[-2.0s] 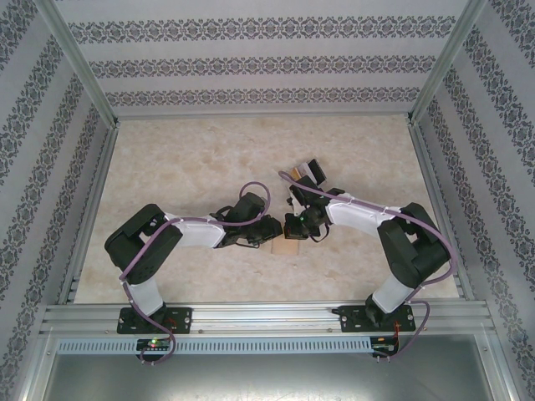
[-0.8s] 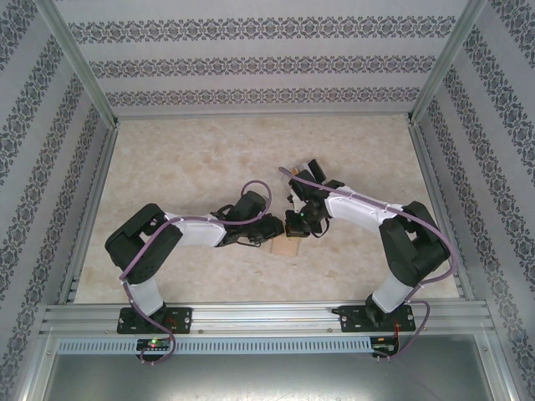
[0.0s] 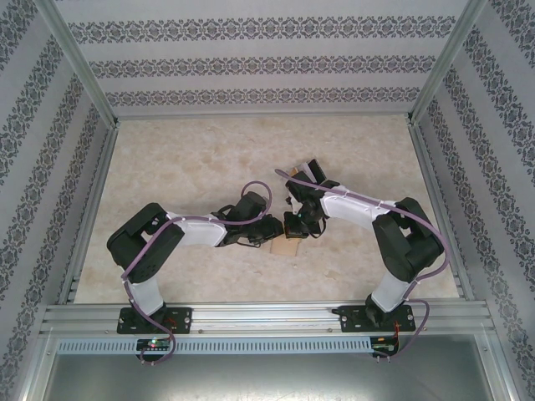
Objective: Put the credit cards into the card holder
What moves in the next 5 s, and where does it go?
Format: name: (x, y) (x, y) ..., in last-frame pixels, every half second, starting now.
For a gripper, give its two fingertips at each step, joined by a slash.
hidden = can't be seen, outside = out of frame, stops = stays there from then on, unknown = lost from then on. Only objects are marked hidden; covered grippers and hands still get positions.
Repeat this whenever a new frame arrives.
robot's left gripper: (279, 234)/(283, 232) (279, 234)/(282, 232) (278, 233)/(281, 232) (276, 233)/(279, 232) (272, 231)/(277, 229) (264, 232)/(271, 230) (265, 237)/(270, 236) (267, 237)/(272, 236) (267, 237)/(272, 236) (267, 237)/(272, 236) (262, 227)/(271, 225)
robot's right gripper: (290, 238)/(290, 238) (289, 238)/(289, 238) (288, 238)/(288, 238) (288, 237)/(288, 237) (289, 233)/(290, 233) (289, 235)/(289, 235) (287, 234)/(287, 234) (286, 237)/(286, 237) (285, 238)/(285, 238) (284, 240)/(284, 240) (290, 207)/(310, 207)

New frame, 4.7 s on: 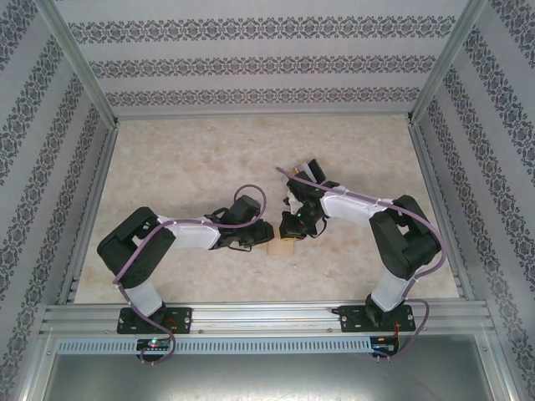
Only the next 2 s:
robot's left gripper: (267, 237)/(272, 235) (242, 208)/(257, 206) (154, 185)/(185, 178) (152, 184)/(182, 183) (155, 192)/(183, 190)
robot's right gripper: (283, 238)/(285, 238) (331, 189)/(360, 191) (345, 190)/(375, 190) (354, 182)/(383, 185) (355, 181)/(384, 185)

